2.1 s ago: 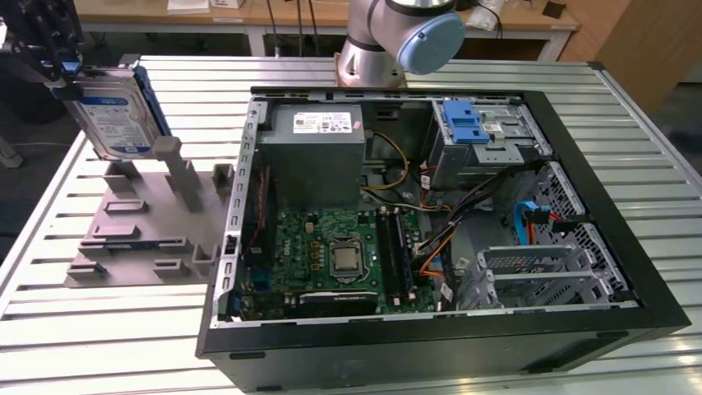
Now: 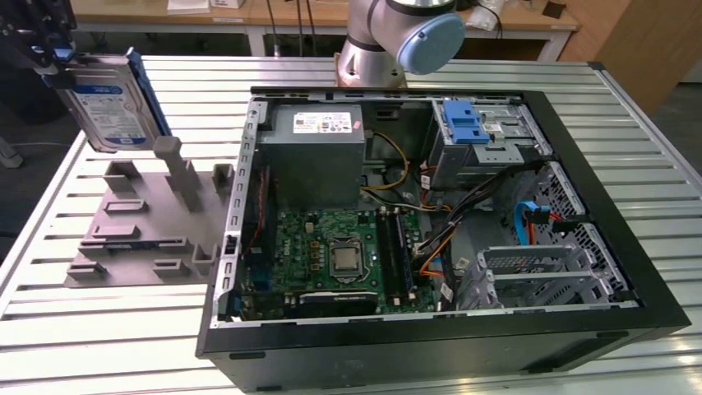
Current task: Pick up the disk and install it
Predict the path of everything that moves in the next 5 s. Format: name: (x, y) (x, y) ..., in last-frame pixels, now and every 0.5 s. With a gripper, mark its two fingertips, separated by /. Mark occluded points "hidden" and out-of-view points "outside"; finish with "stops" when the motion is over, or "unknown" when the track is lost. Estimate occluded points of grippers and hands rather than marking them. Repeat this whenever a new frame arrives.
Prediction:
hard disk in blue caddy: (111, 102) (109, 99) (108, 97) (107, 94) (106, 92) (105, 89) (103, 84) (101, 81) (99, 76) (96, 71) (93, 67)
gripper: (78, 72)/(69, 85) (76, 69)/(67, 83) (74, 67)/(65, 80) (73, 63)/(63, 77) (71, 60)/(61, 73) (69, 57)/(59, 71) (67, 53)/(57, 67) (64, 49)/(54, 62) (61, 43)/(50, 56) (57, 37)/(46, 50) (53, 30)/(42, 43)

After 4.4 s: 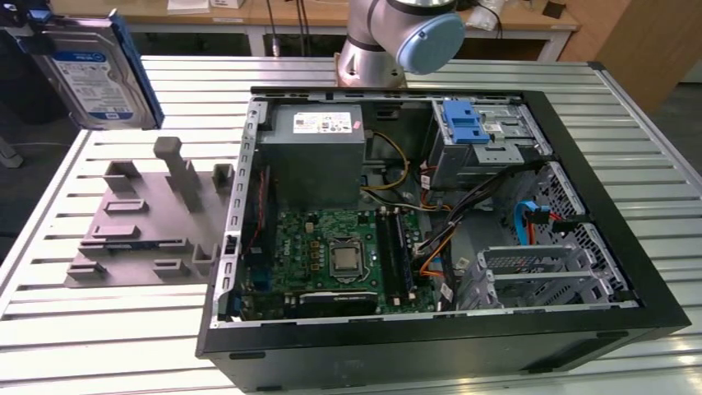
hard disk in blue caddy: (97, 72) (94, 68) (91, 63) (89, 59) (88, 57) (87, 56) (86, 52) (84, 47) (81, 46) stops
gripper: (58, 38)/(47, 51) (53, 31)/(42, 44) (50, 26)/(39, 38) (48, 22)/(36, 35) (48, 22)/(36, 34) (48, 21)/(36, 34) (47, 18)/(35, 31) (43, 10)/(31, 22) (41, 10)/(29, 22) (38, 13)/(25, 26) (35, 14)/(22, 27)

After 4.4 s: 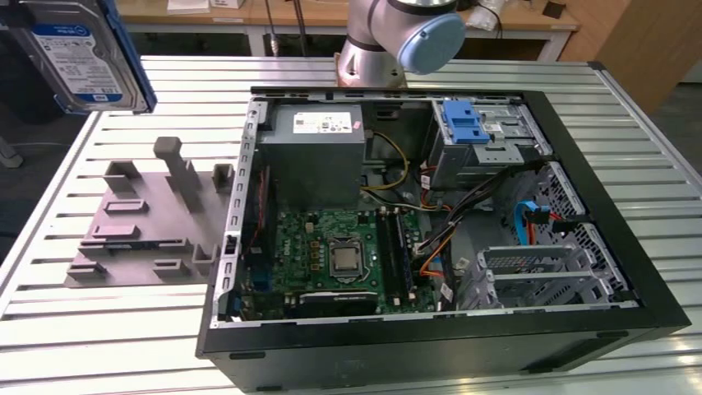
hard disk in blue caddy: (80, 48) (78, 48) (74, 44) (70, 39) (66, 39) (61, 45) (61, 46) (62, 46) (65, 46) stops
gripper: (38, 12)/(26, 25) (36, 15)/(23, 28) (30, 5)/(17, 18) outside/(10, 8) outside/(4, 13) (13, 5)/outside (13, 5)/outside (15, 5)/outside (19, 5)/(4, 19) (22, 6)/(7, 19) (25, 6)/(10, 19)

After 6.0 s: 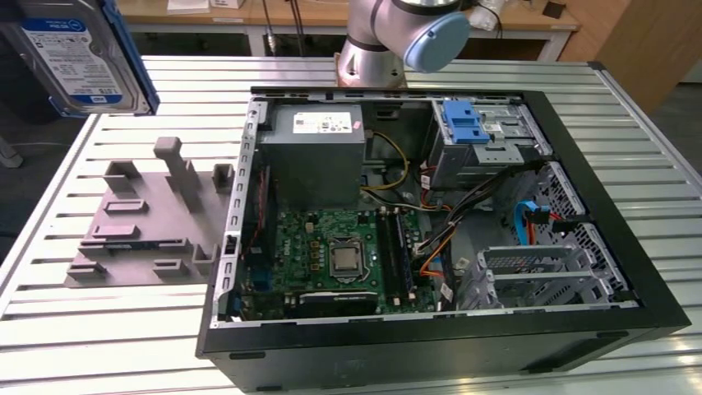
hard disk in blue caddy: (75, 46) (79, 46) (82, 47) (81, 52) (86, 56) (97, 59) (108, 61) (114, 66) (119, 70) (125, 71) (131, 71)
gripper: (30, 6)/(16, 20) (36, 6)/(22, 20) (39, 7)/(25, 21) (36, 12)/(21, 26) (38, 16)/(24, 31) (55, 17)/(42, 32) (68, 20)/(55, 35) (70, 25)/(57, 41) (74, 28)/(61, 44) (81, 29)/(69, 45) (87, 29)/(75, 45)

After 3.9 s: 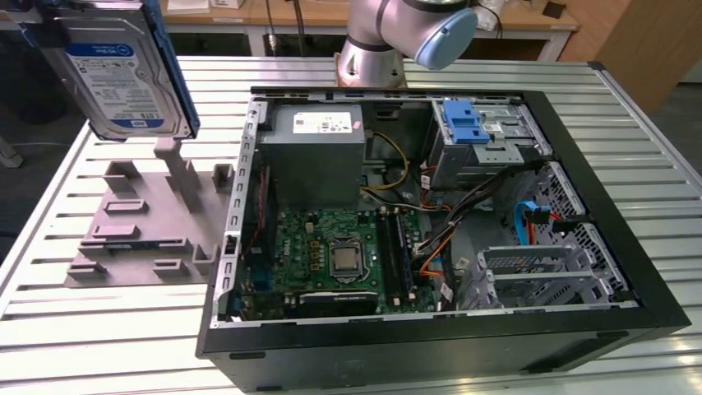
hard disk in blue caddy: (117, 70) (123, 71) (129, 71) (135, 71) (138, 72) (141, 74) (146, 78) (152, 81) (159, 84) (170, 85) (181, 87)
gripper: (73, 28)/(60, 44) (80, 29)/(68, 45) (86, 29)/(74, 45) (91, 29)/(79, 45) (95, 29)/(84, 45) (99, 32)/(88, 48) (101, 35)/(90, 52) (105, 40)/(94, 57) (117, 41)/(106, 59) (128, 43)/(118, 60) (138, 45)/(129, 62)

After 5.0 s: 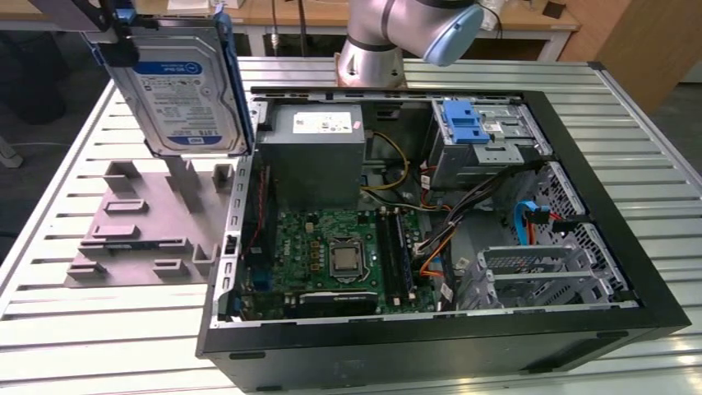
hard disk in blue caddy: (181, 87) (184, 87) (187, 87) (190, 87) (194, 88) (200, 89) (207, 90) (214, 93) (221, 96) (227, 99) (240, 99)
gripper: (138, 45)/(129, 62) (140, 45)/(131, 63) (142, 45)/(132, 63) (143, 45)/(133, 63) (151, 46)/(141, 64) (159, 47)/(151, 64) (167, 48)/(159, 65) (174, 50)/(167, 68) (177, 55)/(169, 73) (187, 56)/(180, 75) (201, 56)/(194, 75)

